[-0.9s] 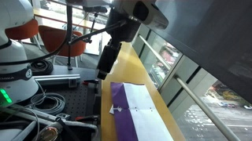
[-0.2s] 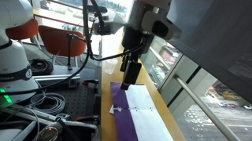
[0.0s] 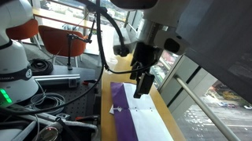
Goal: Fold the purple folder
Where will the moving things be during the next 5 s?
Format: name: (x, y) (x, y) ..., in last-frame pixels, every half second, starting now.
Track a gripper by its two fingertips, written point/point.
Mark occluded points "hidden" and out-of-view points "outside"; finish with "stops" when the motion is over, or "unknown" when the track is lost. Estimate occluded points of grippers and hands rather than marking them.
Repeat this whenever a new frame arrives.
purple folder with white inside: (136, 113) (136, 113) (136, 113) (136, 113) (136, 113) (136, 112) (137, 112) (141, 114) (143, 116) (152, 126) (150, 127)
gripper: (137, 98)/(133, 81) (163, 123)/(156, 103) outside/(167, 129) outside/(168, 138) outside/(163, 134) outside/(164, 138) (169, 139)/(169, 139) (180, 138)/(180, 138) (198, 131)/(197, 131) (196, 115)/(196, 114) (180, 110)/(178, 107)

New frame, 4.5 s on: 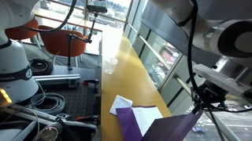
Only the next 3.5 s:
purple folder with white inside: (152, 127) (150, 127) (147, 127) stops
gripper: (195, 114)/(194, 114) (180, 110)/(177, 107) (175, 97)/(165, 88) (177, 86)/(167, 74) (162, 82)/(156, 71) (161, 76)/(154, 65) (164, 71)/(158, 60) (164, 71)/(158, 60)

